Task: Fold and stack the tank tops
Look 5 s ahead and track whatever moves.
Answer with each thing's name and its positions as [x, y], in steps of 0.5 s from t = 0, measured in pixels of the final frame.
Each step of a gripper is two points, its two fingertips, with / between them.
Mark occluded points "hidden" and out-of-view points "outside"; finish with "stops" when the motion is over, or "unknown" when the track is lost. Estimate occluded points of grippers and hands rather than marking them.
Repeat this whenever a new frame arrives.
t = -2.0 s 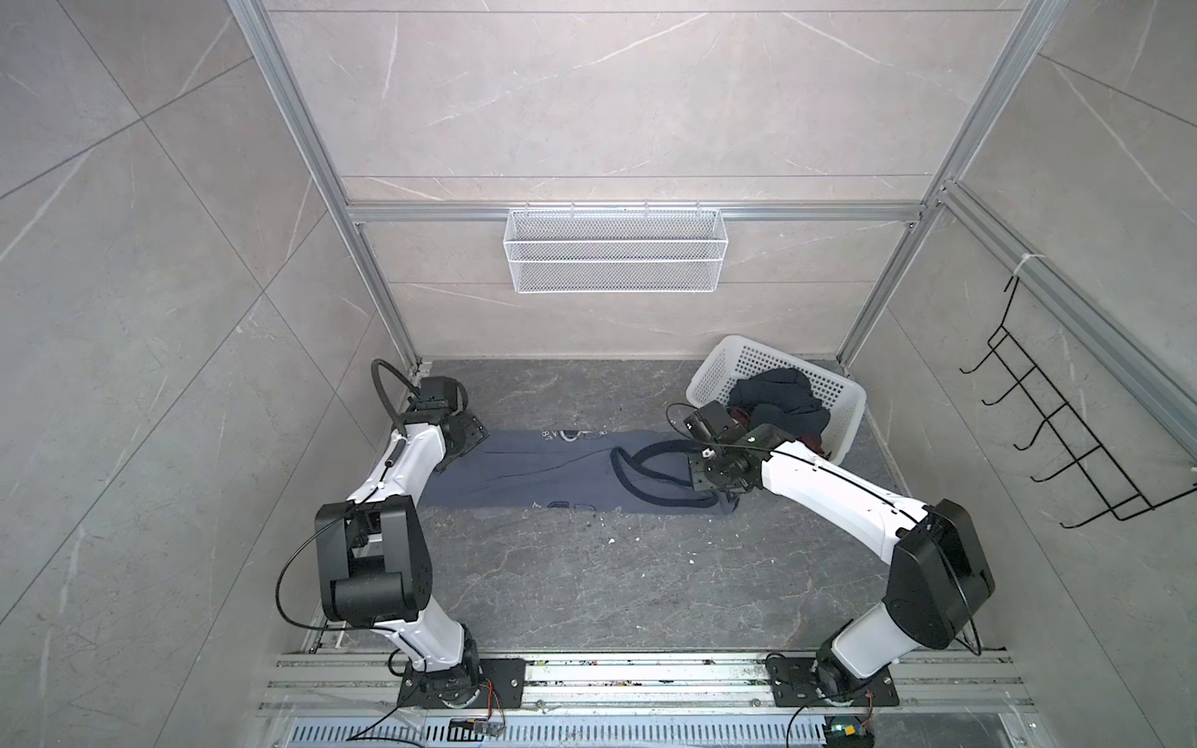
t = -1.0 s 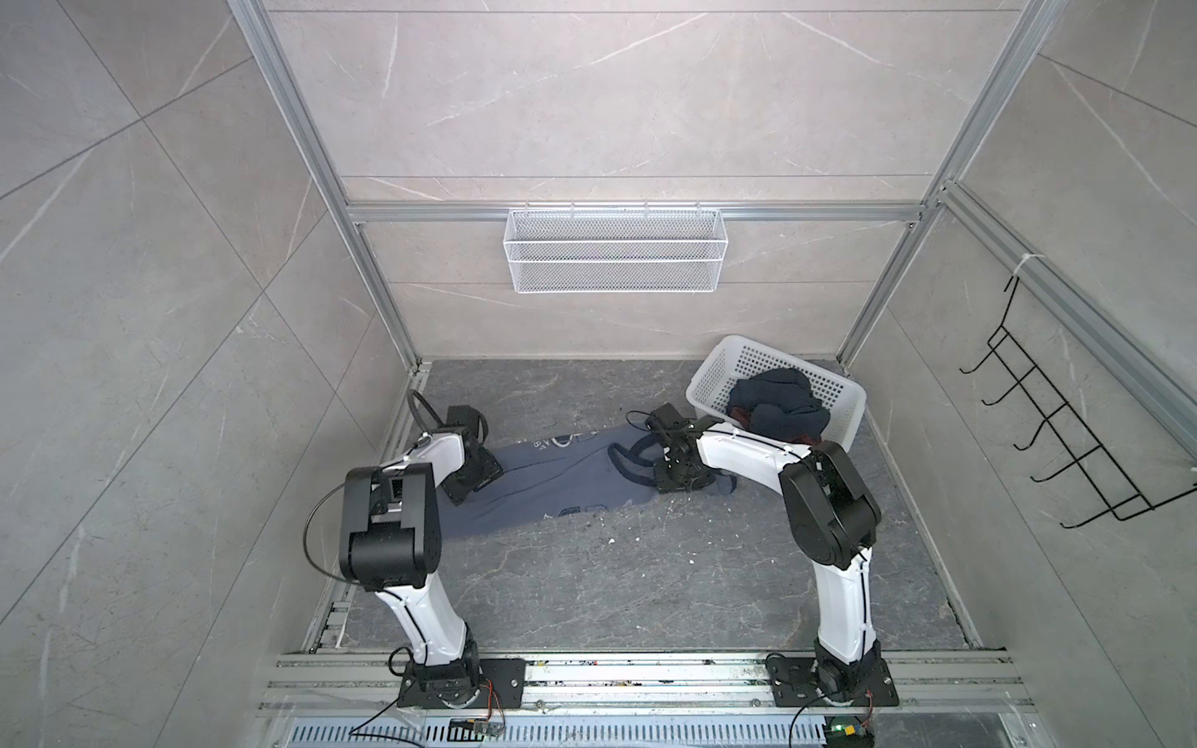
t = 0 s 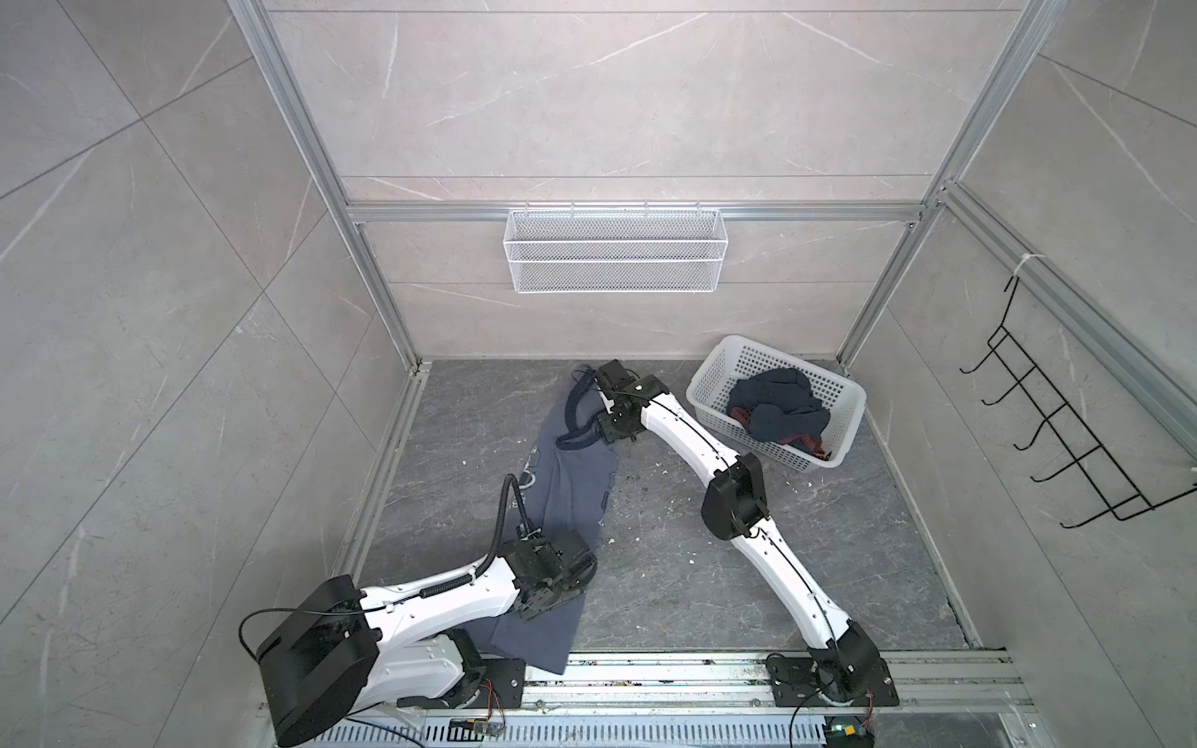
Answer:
blue-grey printed tank top: [557, 527] [557, 527] [557, 527] [569, 524] [611, 512] stops
robot's left gripper: [539, 599]/[572, 581] [526, 555]/[561, 536] [514, 580]/[546, 565] [541, 595]/[575, 586] [610, 579]/[645, 571] [556, 580]/[587, 566] [567, 618]/[594, 607] [573, 637]/[595, 627] [583, 637]/[587, 635] [583, 633]/[586, 632] [579, 634]/[594, 627]
robot's right gripper: [607, 434]/[630, 425] [623, 415]/[648, 408] [582, 483]/[605, 474] [596, 466]/[616, 461] [635, 435]/[655, 432] [664, 481]/[686, 481] [672, 581]/[691, 585] [670, 615]/[685, 621] [681, 620]/[683, 621] stops

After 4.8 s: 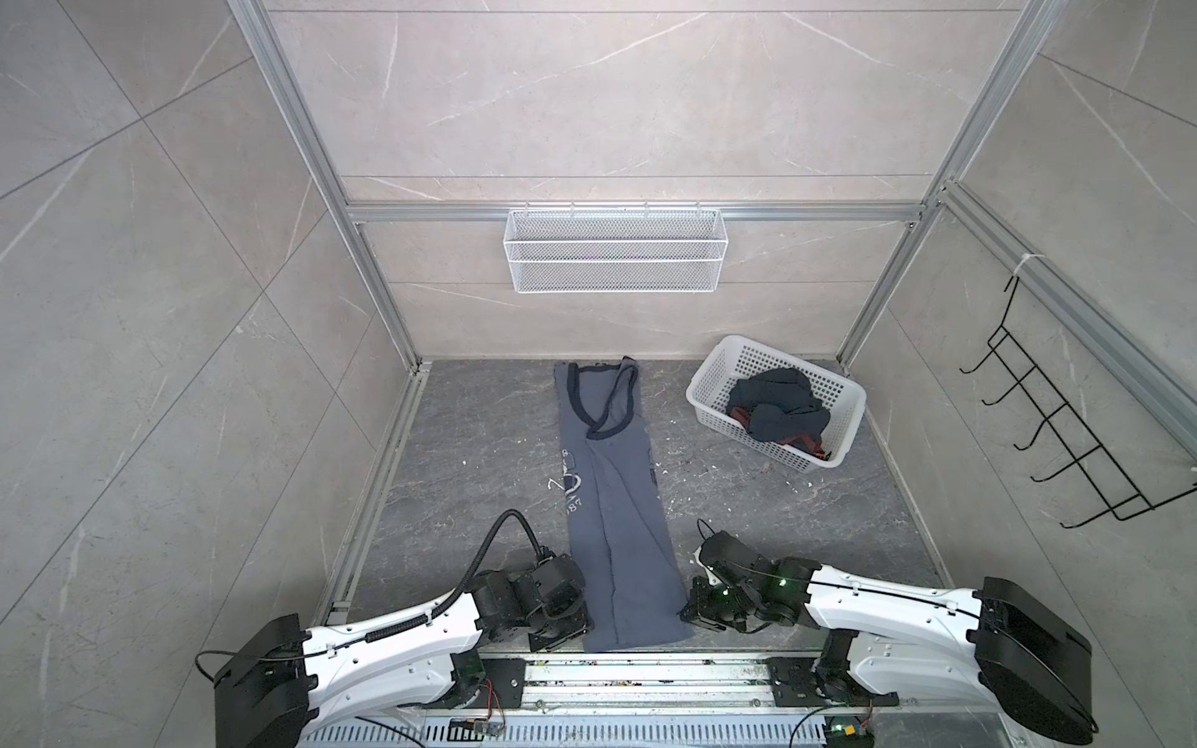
blue-grey printed tank top: [619, 511] [619, 511] [615, 503] [610, 468] [608, 445] [606, 436] [606, 426] stops
robot's left gripper: [580, 633]/[595, 625] [587, 633]/[594, 630] [596, 605]/[596, 605] [586, 498]/[586, 498] [575, 453]/[575, 453] [576, 435]/[576, 435] [578, 410]/[578, 410] [579, 405]/[580, 404] [550, 411]/[565, 399] [550, 458]/[575, 444] [555, 491]/[578, 478]
robot's right gripper: [682, 618]/[684, 618] [682, 619]/[684, 620] [671, 601]/[673, 601] [655, 500]/[657, 500] [636, 447]/[638, 447] [635, 434]/[636, 435] [634, 415]/[635, 416] [630, 406]/[635, 408] [635, 407]/[658, 414] [647, 455]/[668, 462] [638, 474]/[654, 482]

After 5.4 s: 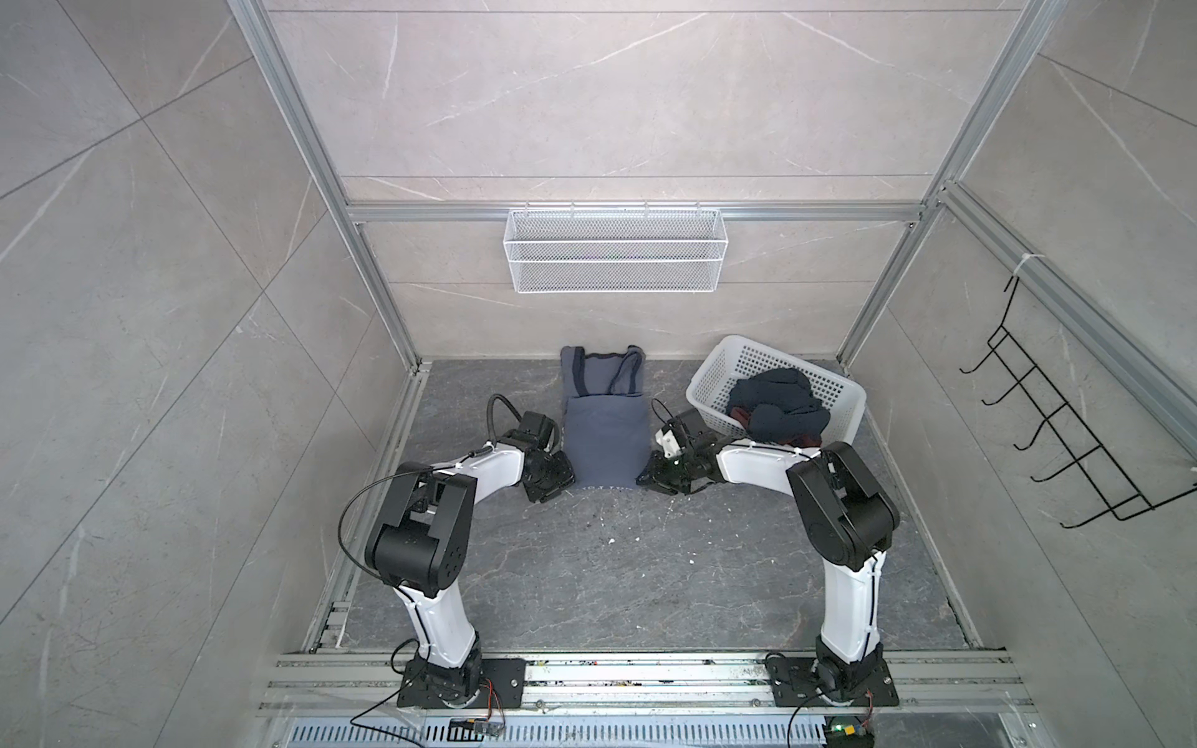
blue-grey printed tank top: [606, 419] [606, 426] [606, 453] [604, 466] [600, 462] [598, 460] [598, 456] [599, 457] [597, 457] [569, 461] [524, 470]
robot's left gripper: [562, 488]/[576, 480] [570, 491]/[570, 491] [566, 516]/[566, 516] [563, 468]/[563, 468] [557, 423]/[557, 422] [554, 412]/[555, 412] [528, 415]/[553, 397] [542, 446]/[568, 429] [553, 448]/[574, 434] [490, 436]/[525, 413] [510, 478]/[547, 458]
robot's right gripper: [637, 482]/[645, 485] [642, 487]/[644, 488] [651, 512]/[653, 513] [650, 468]/[652, 468] [636, 419]/[638, 420] [626, 415]/[630, 416] [620, 412]/[645, 417] [621, 432]/[646, 436] [630, 442]/[636, 444] [595, 453]/[600, 456] [561, 447]/[578, 461]

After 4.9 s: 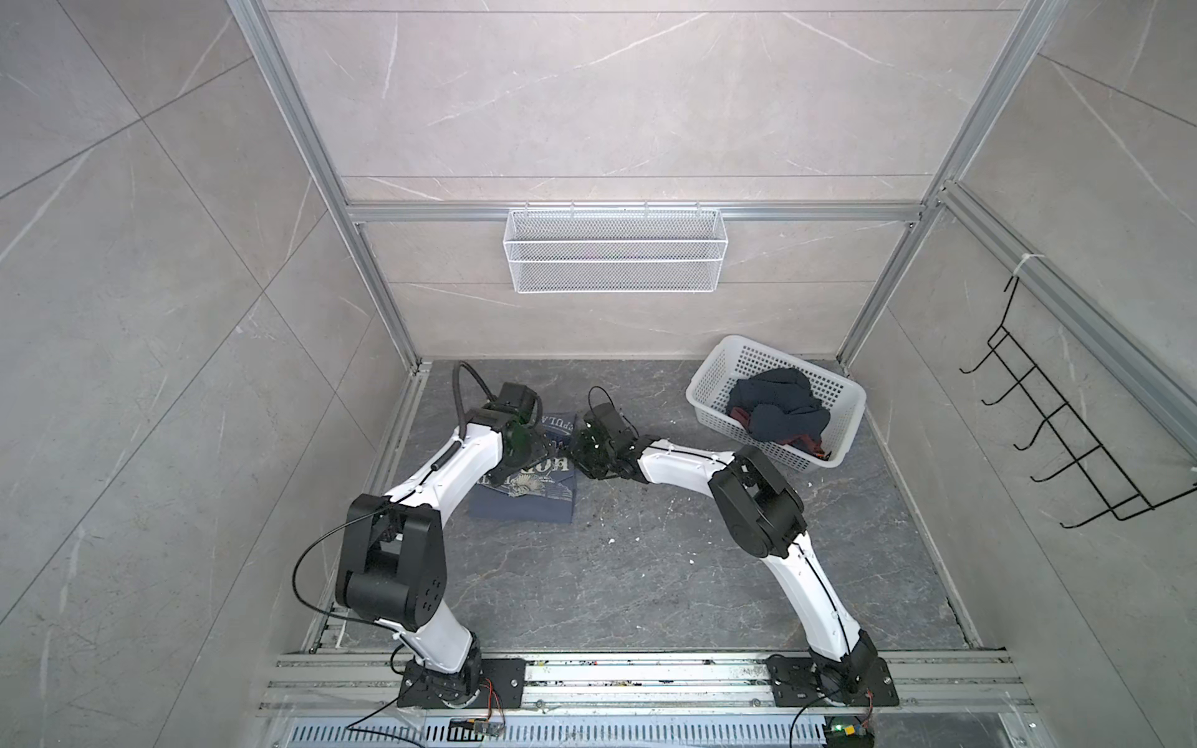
blue-grey printed tank top: [524, 471] [526, 467] [498, 437] [473, 411] [471, 410] [470, 409] [462, 406] stops
robot's left gripper: [507, 471]/[543, 450] [513, 479]/[549, 463] [473, 419]/[510, 413] [454, 409]/[496, 402] [458, 473]/[493, 451] [439, 467]/[468, 444] [425, 462]/[459, 436] [466, 476]/[505, 449] [485, 496]/[524, 474] stops
robot's right gripper: [560, 449]/[574, 461] [606, 457]/[628, 472] [676, 470]/[702, 484] [697, 491]/[726, 505] [696, 497]/[725, 510] [703, 497]/[733, 511] [713, 483]/[746, 495] [723, 411]/[763, 419] [757, 414]/[798, 422] [765, 424]/[785, 428] [762, 406]/[769, 407]

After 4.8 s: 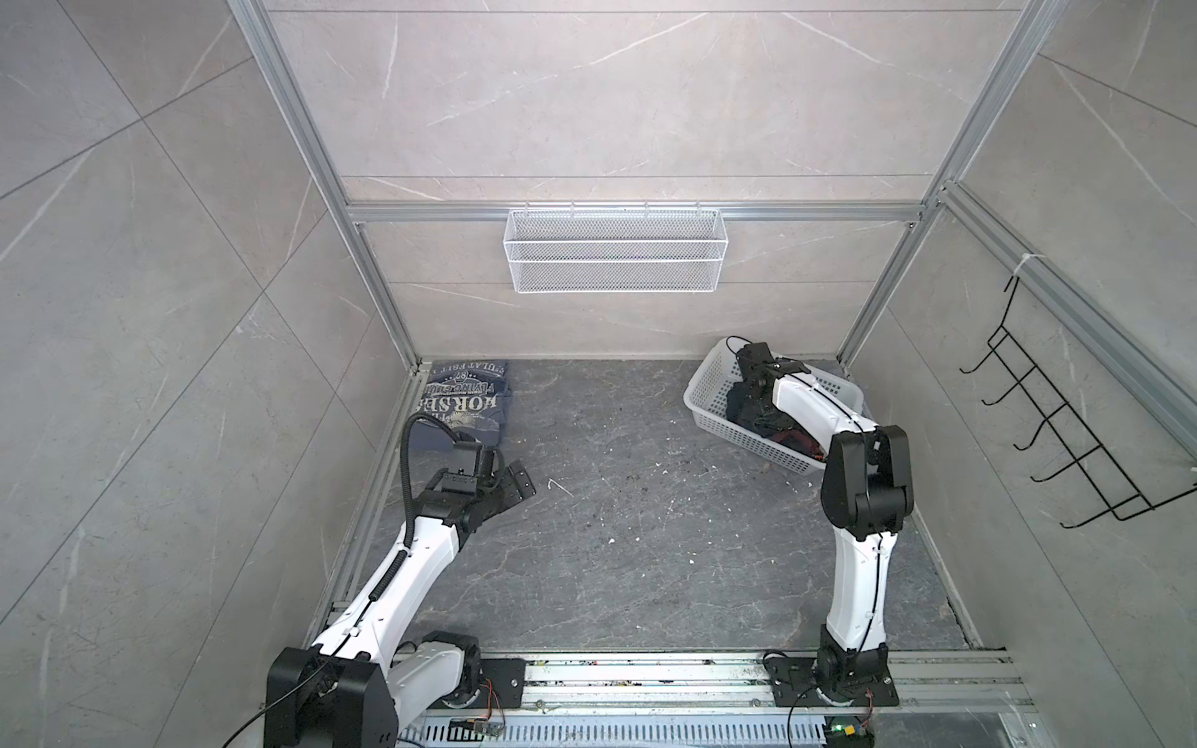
navy tank top with red trim: [774, 415] [769, 411] [759, 381] [664, 400] [619, 482] [606, 513] [610, 512] [611, 506] [597, 501] stops
robot's left gripper: [487, 499]/[527, 477] [488, 499]/[527, 477] [491, 501]/[530, 480] [473, 498]/[512, 473] [462, 515]/[503, 487] [552, 562]/[593, 556] [591, 577]/[623, 573] [599, 561]/[601, 560] [496, 525]/[498, 524] stops
robot's right gripper: [770, 419]/[777, 420] [770, 384]/[778, 385] [772, 320]/[782, 322] [654, 371]/[665, 367] [601, 517]/[636, 496] [693, 506]/[728, 509] [686, 503]/[719, 508] [687, 507]/[720, 512] [670, 506]/[695, 510] [652, 523]/[668, 525] [659, 526]/[670, 527]

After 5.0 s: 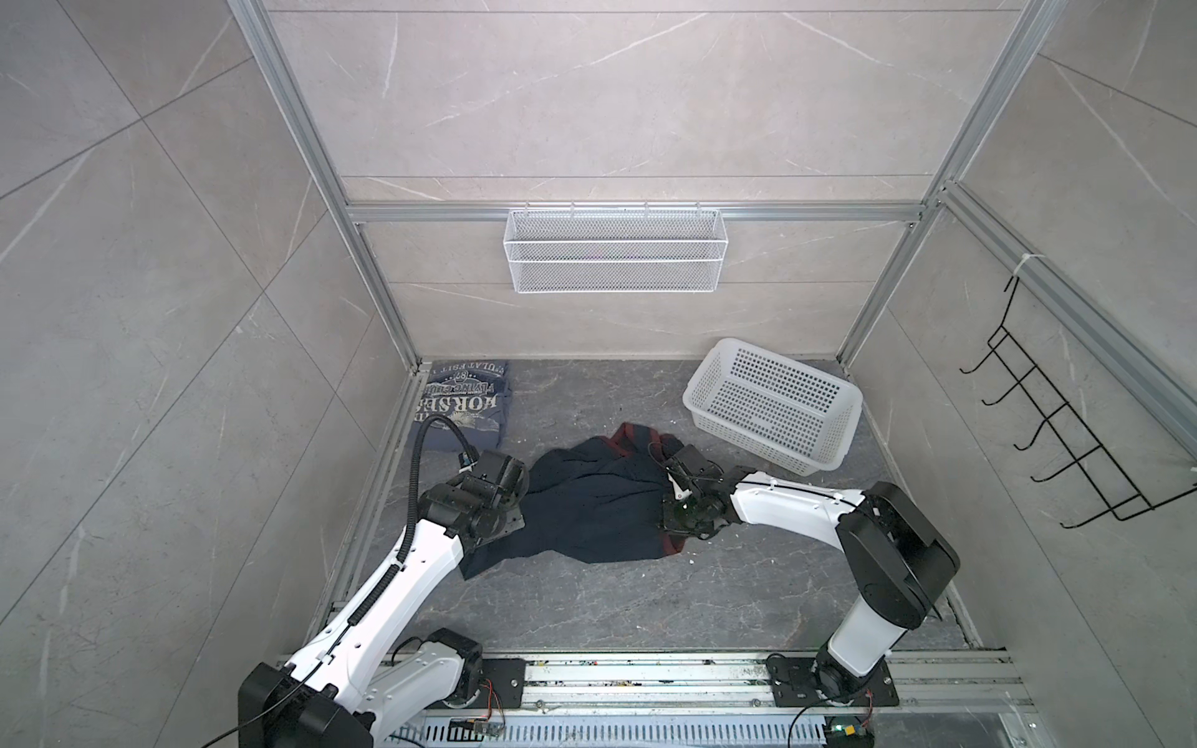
navy tank top with red trim: [589, 501] [589, 501] [613, 507] [685, 533] [688, 533] [685, 527] [659, 509] [630, 510] stops
robot's left gripper: [495, 518]/[498, 517] [496, 519]/[499, 517] [491, 438]/[494, 437] [570, 543]/[593, 543] [640, 584]/[666, 589] [655, 572]/[656, 572] [503, 424]/[503, 424] [533, 457]/[534, 457] [526, 461]/[551, 451] [525, 476]/[543, 467] [530, 477]/[541, 471]
robot's right gripper: [660, 526]/[671, 527] [662, 531]/[663, 531] [716, 449]/[718, 449] [736, 503]/[738, 503] [736, 502]/[739, 502] [741, 501]/[743, 501] [774, 467]/[777, 467] [725, 524]/[728, 524] stops

